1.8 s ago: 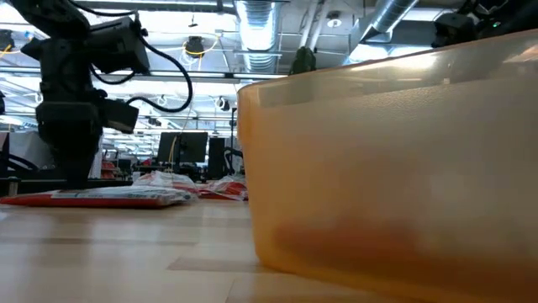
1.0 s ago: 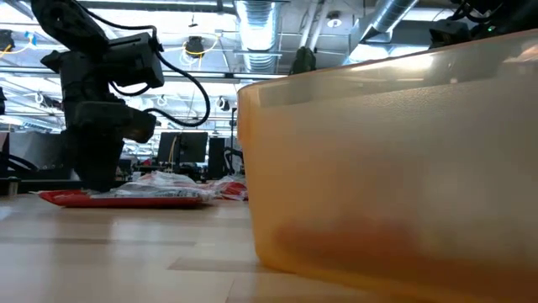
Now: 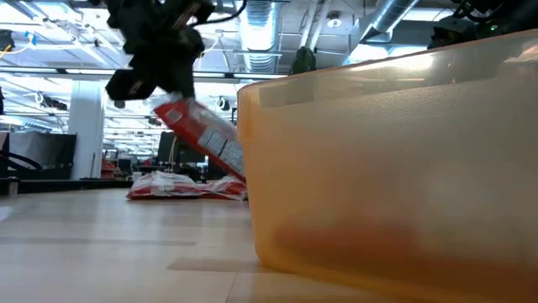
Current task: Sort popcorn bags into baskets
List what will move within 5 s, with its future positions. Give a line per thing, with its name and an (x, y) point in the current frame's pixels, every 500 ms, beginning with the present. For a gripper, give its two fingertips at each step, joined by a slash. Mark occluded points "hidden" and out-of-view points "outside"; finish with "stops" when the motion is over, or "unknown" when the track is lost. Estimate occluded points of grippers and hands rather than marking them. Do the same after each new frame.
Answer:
red popcorn bag: (212, 141) (219, 106) (256, 40) (277, 7) (334, 25) (452, 78) (524, 85) (504, 70) (425, 109) (387, 131) (387, 132)
translucent orange basket: (399, 173) (399, 173) (399, 173) (399, 173) (399, 173) (399, 173) (399, 173) (399, 173) (414, 174) (422, 174) (422, 174)
robot's left gripper: (194, 101)/(194, 101) (223, 56)/(223, 56) outside outside outside outside outside (417, 25)/outside (338, 80)/(369, 18) (294, 67)/(315, 17) (213, 62)/(224, 30)
robot's right gripper: (417, 112)/(427, 129) (417, 111)/(427, 129) (415, 79)/(418, 105) (441, 63)/(435, 98) (490, 43)/(483, 91) (496, 38)/(492, 88) (490, 52)/(487, 101) (490, 57)/(486, 104) (479, 88)/(475, 127) (459, 117)/(449, 147) (415, 140)/(403, 155)

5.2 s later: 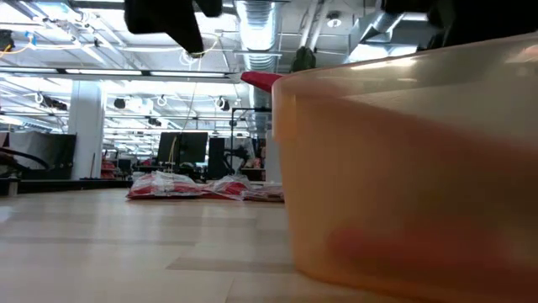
red popcorn bag: (387, 132) (387, 132) (387, 132) (429, 187) (429, 192) stops
robot's left gripper: (202, 51)/(212, 16) (196, 7)/outside outside outside outside outside (187, 45)/(203, 33) (179, 107)/(193, 99) (142, 162)/(163, 158) (133, 177)/(157, 166) (139, 196)/(160, 181)
robot's right gripper: (427, 136)/(414, 150) (416, 82)/(414, 87) (404, 154)/(403, 156) (534, 168)/(531, 170) outside outside outside outside/(433, 10) (423, 5)/(423, 20) (416, 15)/(418, 27) (414, 16)/(417, 28)

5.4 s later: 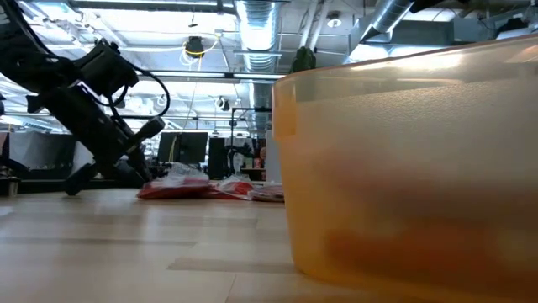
red popcorn bag: (177, 184) (187, 186) (196, 188) (205, 189) (236, 190) (261, 192) (262, 196) stops
robot's left gripper: (153, 190)/(154, 189) (197, 143)/(197, 143) (191, 139)/(194, 135) (176, 190)/(200, 176) (207, 217)/(220, 208) (240, 177)/(241, 177) (260, 147)/(260, 146) outside outside outside outside
robot's right gripper: (412, 14)/(414, 25) (420, 5)/(420, 16) outside/(432, 7) (423, 5)/(423, 23) (409, 28)/(411, 39) outside outside outside outside outside outside

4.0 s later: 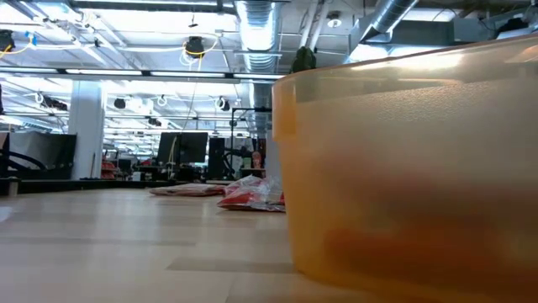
red popcorn bag: (262, 196) (262, 196) (262, 196) (262, 196) (262, 196) (262, 196) (262, 196) (262, 196) (256, 196) (246, 195) (242, 188)
robot's left gripper: outside outside outside outside outside outside (190, 74)/(217, 46) (218, 158)/(236, 128) (204, 177)/(224, 150) (215, 202)/(235, 175) (221, 203)/(242, 177)
robot's right gripper: outside outside outside outside outside outside (433, 78)/(439, 95) (340, 131)/(348, 138) (308, 184)/(318, 191) (300, 214)/(310, 218) (269, 215)/(279, 218)

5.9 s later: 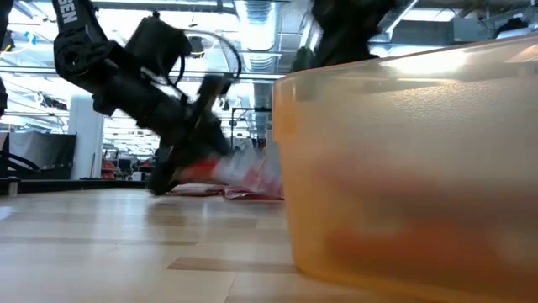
red popcorn bag: (237, 172) (262, 59) (336, 8) (441, 67) (441, 108) (441, 175) stops
robot's left gripper: (243, 169)/(243, 168) (277, 57)/(277, 57) outside (436, 28)/(436, 25) (466, 7)/outside (457, 10)/outside outside (237, 27)/(242, 0) (229, 110)/(239, 87) (232, 150)/(245, 132) (220, 187)/(236, 169)
robot's right gripper: (309, 87)/(316, 96) outside/(395, 4) outside outside outside outside/(487, 7) (493, 7)/(493, 20) (496, 73)/(501, 81) (410, 87)/(416, 92) (356, 139)/(361, 143) (358, 198)/(363, 199)

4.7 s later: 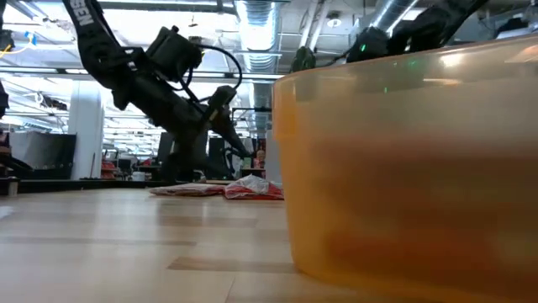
robot's left gripper: (233, 172)/(247, 152) (212, 189)/(230, 174) (233, 196)/(250, 180) (242, 187)/(243, 186) (258, 152)/(258, 152) (259, 86)/(259, 85) (204, 163)/(222, 146) (233, 195)/(255, 171) (243, 197)/(263, 173) (241, 189)/(260, 168) (245, 182)/(255, 171)
robot's right gripper: (356, 174)/(362, 176) (351, 195)/(357, 197) (347, 192)/(352, 194) (351, 191)/(356, 193) (358, 123)/(362, 127) (391, 61)/(394, 68) (332, 166)/(333, 167) (315, 211)/(317, 211) (292, 223)/(293, 223) (280, 220)/(281, 221) (274, 213)/(276, 214)

